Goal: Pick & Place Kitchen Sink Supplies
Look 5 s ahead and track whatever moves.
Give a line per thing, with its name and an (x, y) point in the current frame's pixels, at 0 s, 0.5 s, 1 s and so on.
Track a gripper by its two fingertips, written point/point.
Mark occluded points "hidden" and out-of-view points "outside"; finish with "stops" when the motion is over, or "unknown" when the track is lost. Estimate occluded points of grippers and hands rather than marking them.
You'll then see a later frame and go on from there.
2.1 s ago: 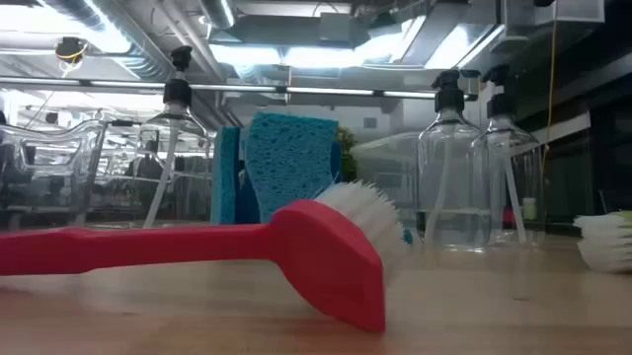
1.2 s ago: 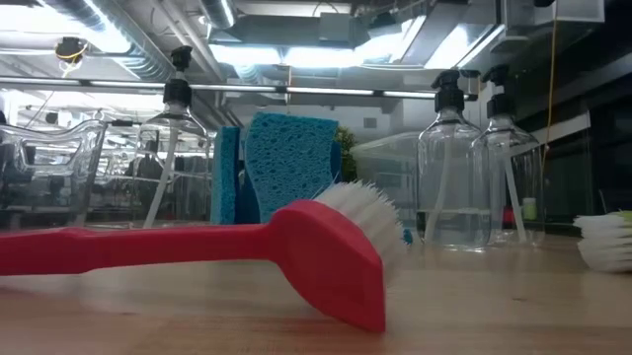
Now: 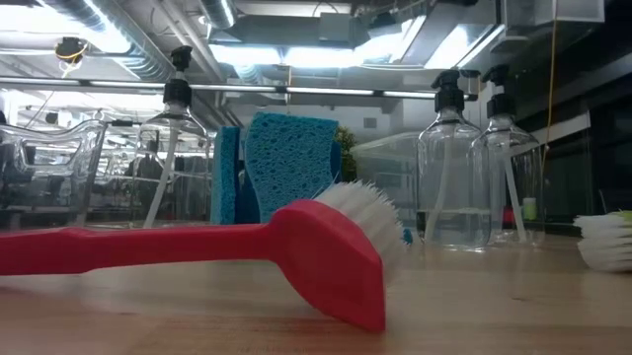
robot's right gripper: outside outside outside outside outside outside outside outside outside/(543, 8) outside/(535, 18) outside/(535, 18)

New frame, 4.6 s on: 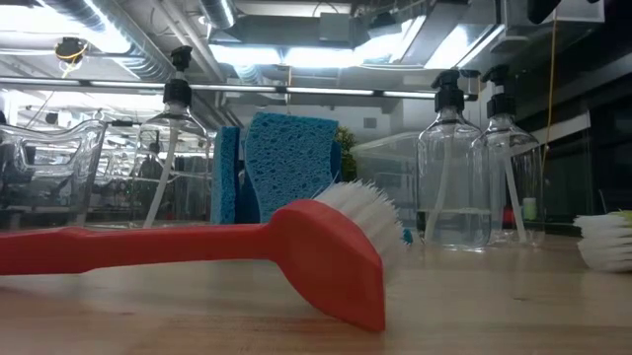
robot's right gripper: outside/(535, 18) outside/(537, 20) (594, 1)/(541, 25) outside/(545, 24) outside/(564, 12) outside/(596, 101) (629, 136)/(569, 135) outside outside outside outside

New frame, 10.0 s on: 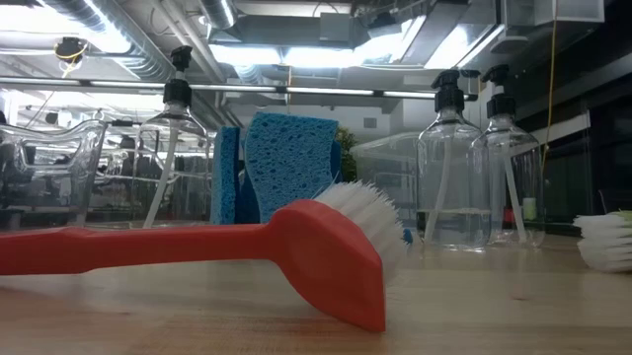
clear soap pump bottle: hidden hidden (447, 0) (447, 6) (446, 14) (445, 22) (442, 72) (440, 120) (443, 147) (445, 168) (446, 177)
robot's right gripper: outside outside outside outside outside outside (428, 52)/(437, 52) (427, 82)/(436, 83) (432, 117)/(440, 118) (432, 144)/(441, 145) (431, 150)/(442, 150)

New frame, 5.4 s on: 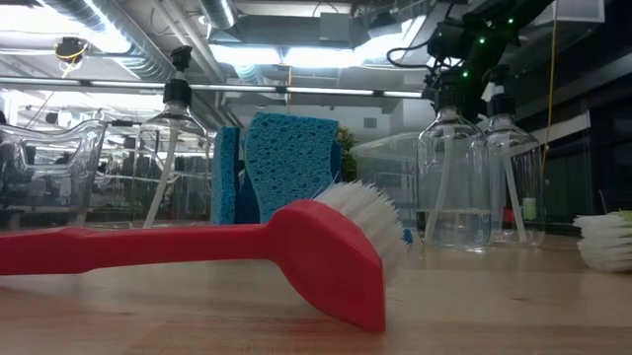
robot's right gripper: (437, 143)/(448, 144) (440, 146)/(460, 148) (452, 140)/(473, 142) (445, 82)/(462, 108) (458, 39)/(468, 73) outside/(484, 47) outside/(515, 31) outside/(580, 51) (630, 35)/(594, 89) (510, 64)/(517, 89) (453, 55)/(477, 68)

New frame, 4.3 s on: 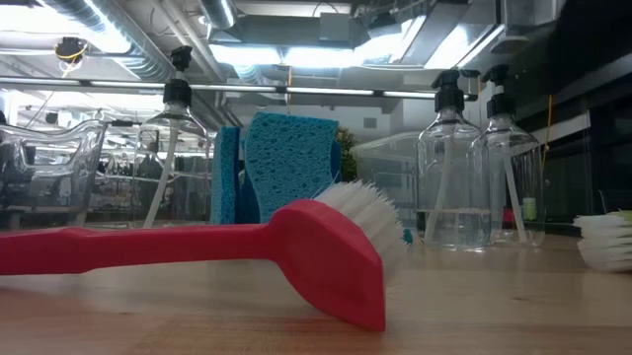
clear soap pump bottle: (508, 166) (508, 166) (508, 166) (508, 166) (508, 166) (508, 166) (508, 166) (508, 166) (508, 166) (507, 142) (501, 89)
robot's right gripper: (543, 60)/(541, 93) (459, 56)/(480, 72) (458, 79)/(485, 88) (464, 46)/(487, 67) outside/(523, 32) (516, 68)/(529, 82) (495, 94)/(516, 101) (479, 110)/(504, 114) (485, 116)/(499, 118) (483, 114)/(494, 115) (484, 41)/(495, 45)

